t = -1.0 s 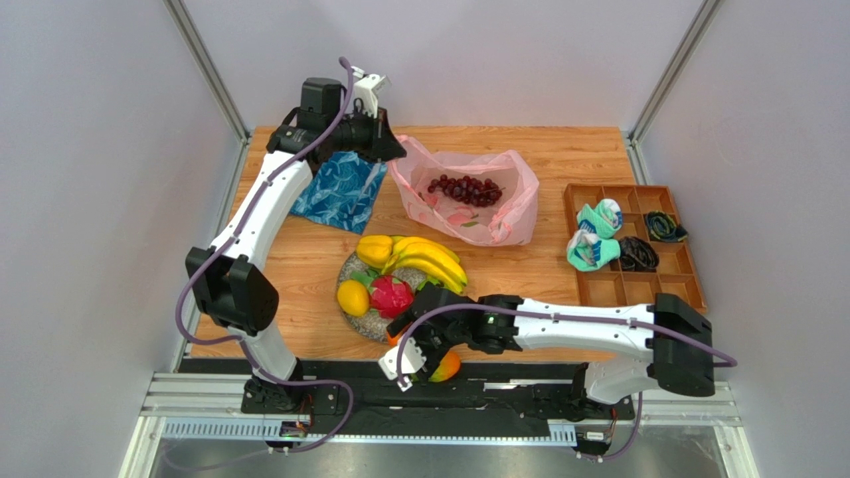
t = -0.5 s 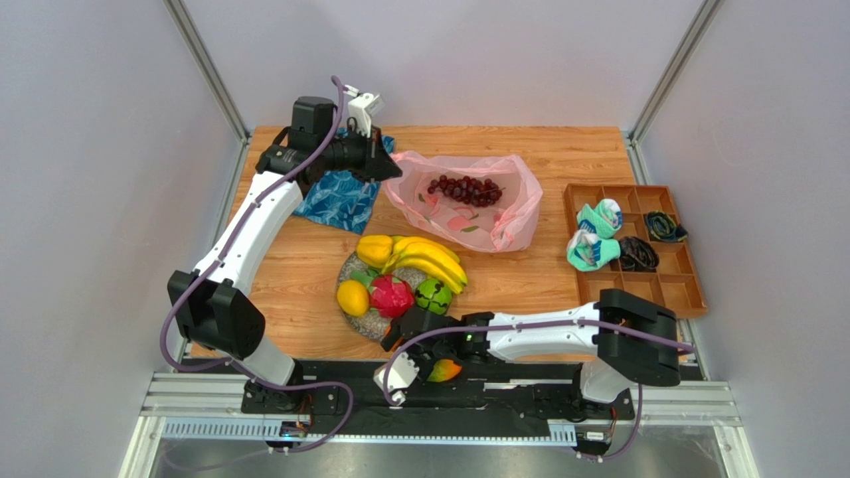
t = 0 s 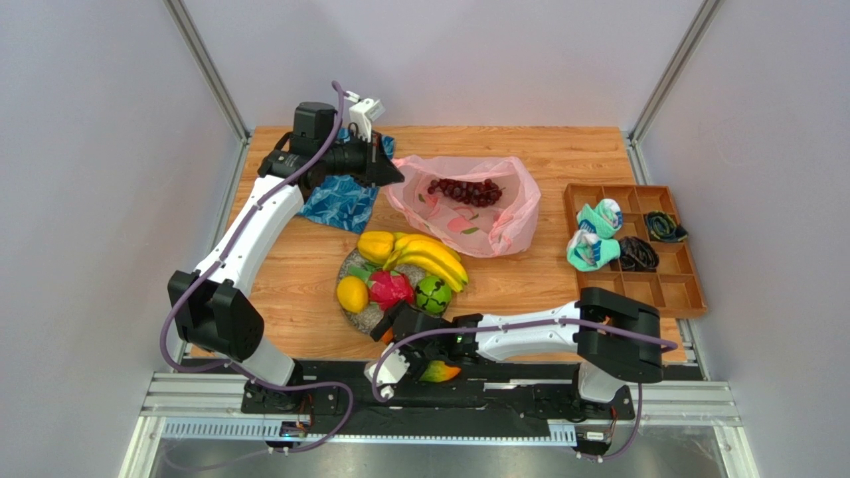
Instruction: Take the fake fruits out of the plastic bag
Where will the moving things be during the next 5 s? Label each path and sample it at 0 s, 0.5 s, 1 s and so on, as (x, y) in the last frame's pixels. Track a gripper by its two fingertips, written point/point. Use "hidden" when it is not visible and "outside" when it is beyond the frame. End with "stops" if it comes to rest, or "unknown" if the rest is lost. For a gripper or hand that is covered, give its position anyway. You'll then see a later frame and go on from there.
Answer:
pink plastic bag: (466, 203) (467, 203) (469, 202) (469, 203) (470, 203) (458, 203) (452, 204) (452, 209) (452, 220) (449, 213) (447, 201)
green and orange mango: (434, 370) (438, 367) (437, 367) (436, 366) (423, 349) (420, 275) (426, 265) (433, 273) (436, 289) stops
small green watermelon: (433, 295) (439, 292) (440, 292) (440, 292) hidden (436, 295) (436, 297) (433, 307) (421, 317) stops
robot's left gripper: (404, 178)/(404, 178) (404, 181)/(404, 181) (402, 182)/(402, 182) (401, 189)/(401, 189) (400, 190)/(400, 190) (392, 165)/(392, 165) (389, 173)/(389, 173) (391, 173)/(391, 173) (393, 184)/(393, 184) (397, 180)/(397, 180) (399, 170)/(399, 170)
robot's right gripper: (409, 341)/(387, 312) (415, 333)/(395, 299) (440, 368)/(430, 324) (443, 393)/(435, 352) (428, 364)/(425, 340) (428, 266)/(433, 244) (420, 290)/(422, 252) (422, 219)/(438, 180) (464, 237)/(475, 215) (457, 228)/(469, 206) (455, 205)/(462, 189)

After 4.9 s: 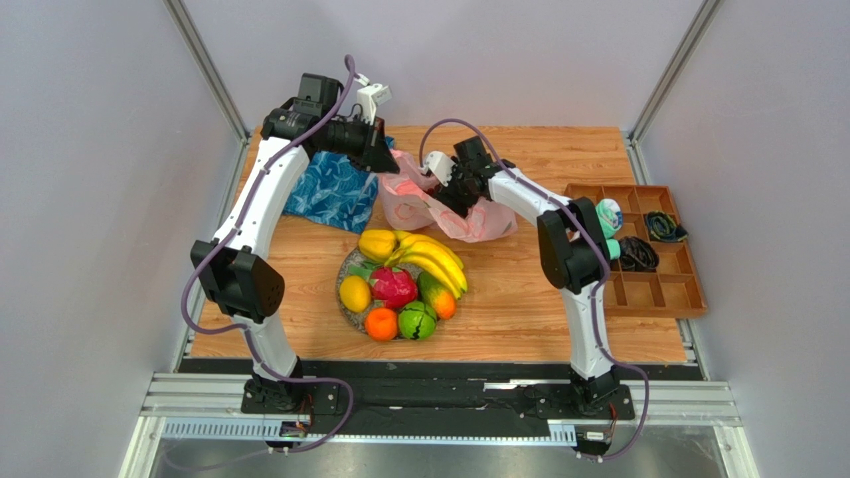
pink plastic bag: (445, 200) (461, 208) (461, 206) (466, 206) (457, 200) (454, 198) (453, 198) (453, 198) (454, 198) (445, 193) (445, 173)
bunch of dark red grapes: hidden (454, 200) (446, 188) (412, 158) (395, 217) (388, 257) (388, 266) (391, 274) (404, 291) stops
robot's left gripper: (399, 170)/(399, 170) (397, 162)/(397, 162) (395, 127)/(395, 127) (382, 124)/(406, 131) (333, 118)/(363, 122) (324, 126)/(353, 129) (327, 126)/(355, 130) (330, 127)/(357, 130) (333, 128)/(359, 131) (328, 119)/(358, 125) (306, 125)/(340, 137)
robot's right gripper: (456, 209)/(466, 188) (462, 195)/(463, 194) (455, 172)/(455, 171) (432, 135)/(432, 135) (404, 207)/(404, 207) (399, 246)/(399, 245) (397, 249)/(397, 249) (404, 253)/(405, 251) (410, 259)/(415, 242) (464, 268)/(465, 255) (481, 223)/(487, 214)

